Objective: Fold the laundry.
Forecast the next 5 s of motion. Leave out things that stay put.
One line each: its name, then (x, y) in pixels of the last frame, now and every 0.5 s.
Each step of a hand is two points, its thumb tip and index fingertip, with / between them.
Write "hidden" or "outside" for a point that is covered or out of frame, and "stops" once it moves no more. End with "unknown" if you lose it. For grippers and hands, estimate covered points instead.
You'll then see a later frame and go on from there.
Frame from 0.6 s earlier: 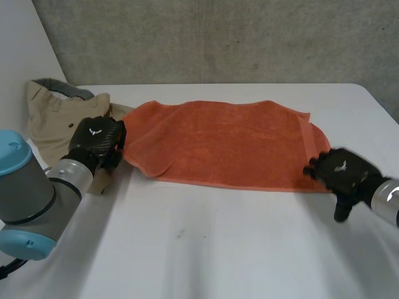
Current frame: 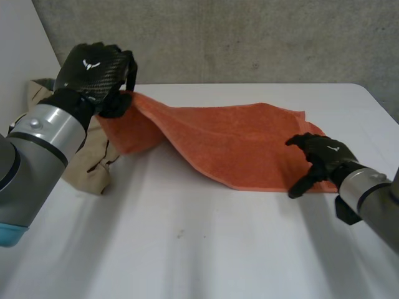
orange towel: (224, 142) (200, 133) (176, 123) (178, 145) (243, 192) (228, 128) (217, 108) (224, 174) (228, 194) (228, 50) (215, 118)
left robot hand: (128, 99)/(130, 89) (120, 67)/(121, 56) (111, 35)/(112, 23) (92, 72)/(94, 62) (90, 195)/(98, 185) (97, 59)/(102, 47) (102, 107)/(106, 95) (85, 217)/(96, 203) (96, 216)/(108, 201) outside (106, 131)/(110, 120)
right robot hand: (292, 194)/(287, 143) (288, 186)/(290, 140) (283, 178)/(292, 138) (325, 168)/(322, 157) (398, 183)/(391, 174) (378, 70)/(371, 59) (342, 89)/(336, 78) (386, 200)/(382, 190) (385, 212)/(377, 203) outside (349, 108)/(343, 98)

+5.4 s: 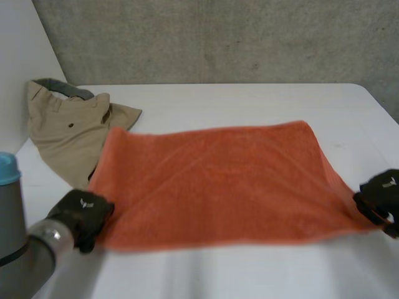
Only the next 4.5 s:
orange towel: (224, 188) (228, 194) (228, 195) (228, 196) (228, 165) (228, 127) (221, 45) (215, 125) (229, 201) (237, 183)
left robot hand: (93, 242)/(104, 227) (95, 223)/(107, 207) (100, 206)/(111, 190) (98, 208)/(109, 191) (96, 155)/(105, 140) (94, 89)/(99, 76) outside (101, 149)/(108, 137) (90, 249)/(102, 233) (117, 161)/(123, 148)
right robot hand: (388, 230)/(378, 222) (381, 212)/(373, 204) (371, 235)/(345, 207) (362, 240)/(346, 221) (362, 176)/(351, 161) (364, 94)/(356, 81) outside (340, 126)/(335, 115) (391, 216)/(385, 208) (357, 160)/(349, 150)

